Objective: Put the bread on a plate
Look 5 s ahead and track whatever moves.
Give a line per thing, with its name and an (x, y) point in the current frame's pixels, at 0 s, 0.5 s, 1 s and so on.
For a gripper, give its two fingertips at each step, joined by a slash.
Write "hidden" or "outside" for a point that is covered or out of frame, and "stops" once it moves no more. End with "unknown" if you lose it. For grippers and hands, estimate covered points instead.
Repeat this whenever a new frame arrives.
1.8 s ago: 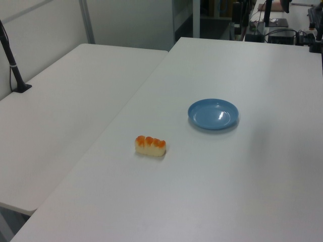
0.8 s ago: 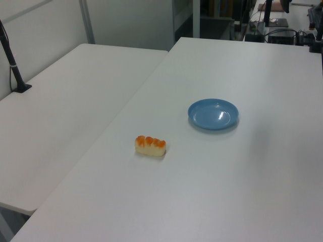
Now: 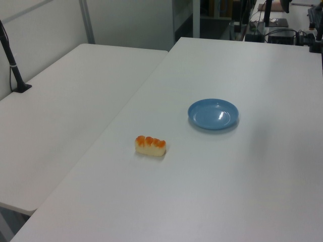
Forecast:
black two-finger gripper: (237, 32)/(244, 24) (231, 42)/(238, 33) (215, 65)/(222, 56) (200, 89)/(206, 79) (189, 105)/(196, 93) (178, 114)/(186, 100) (168, 128)/(176, 113) (160, 133)/(169, 118) (153, 137)/(163, 123) (150, 142)/(160, 128) (149, 147)/(158, 132)

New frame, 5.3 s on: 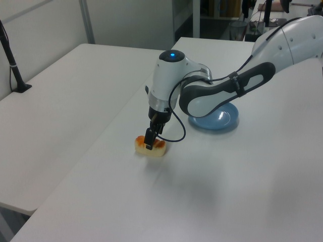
bread roll with orange top: (150, 146) (150, 146) (150, 146) (151, 141) (155, 120) (175, 101) (193, 105) (204, 103) (210, 114) stops
black two-finger gripper: (149, 149)/(158, 134) (149, 149)/(156, 137) (150, 148)/(155, 140) (151, 142)/(155, 135) (156, 122)/(159, 115) (175, 102)/(177, 95) (193, 105)/(194, 98) (204, 102)/(204, 96) (204, 107)/(207, 99) (206, 104)/(210, 94) (213, 79)/(220, 68)

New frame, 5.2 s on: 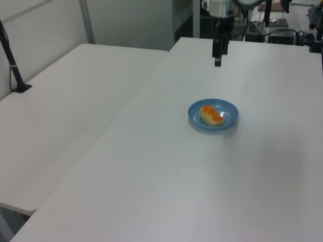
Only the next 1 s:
black two-finger gripper: (218, 66)/(225, 54) (227, 45)/(234, 35) (231, 39)/(238, 30)

